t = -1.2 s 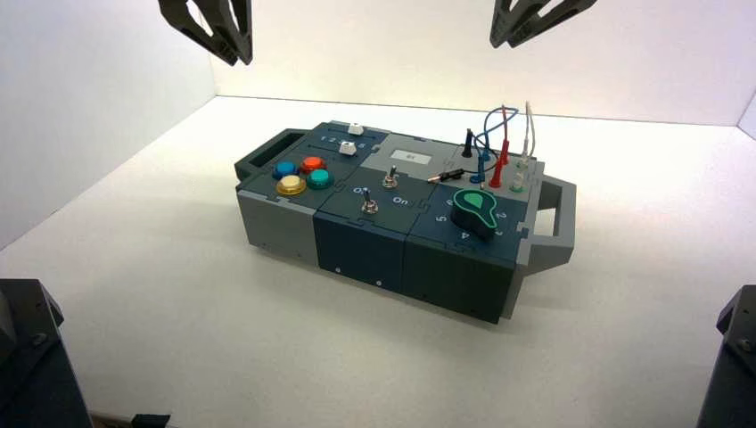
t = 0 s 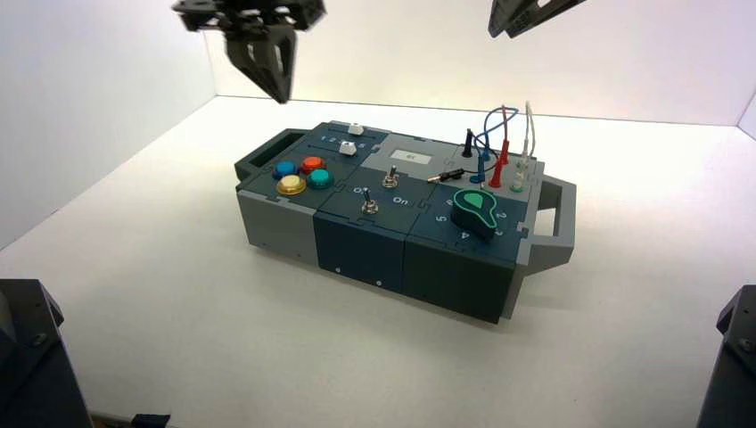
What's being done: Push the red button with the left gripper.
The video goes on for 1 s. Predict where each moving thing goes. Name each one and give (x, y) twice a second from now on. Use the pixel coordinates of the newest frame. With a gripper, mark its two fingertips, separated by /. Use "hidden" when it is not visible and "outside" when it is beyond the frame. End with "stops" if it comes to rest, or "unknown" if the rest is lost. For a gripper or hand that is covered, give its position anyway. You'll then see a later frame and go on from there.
left gripper: (281, 104)/(288, 102) (301, 136)/(306, 135) (310, 154)/(314, 153)

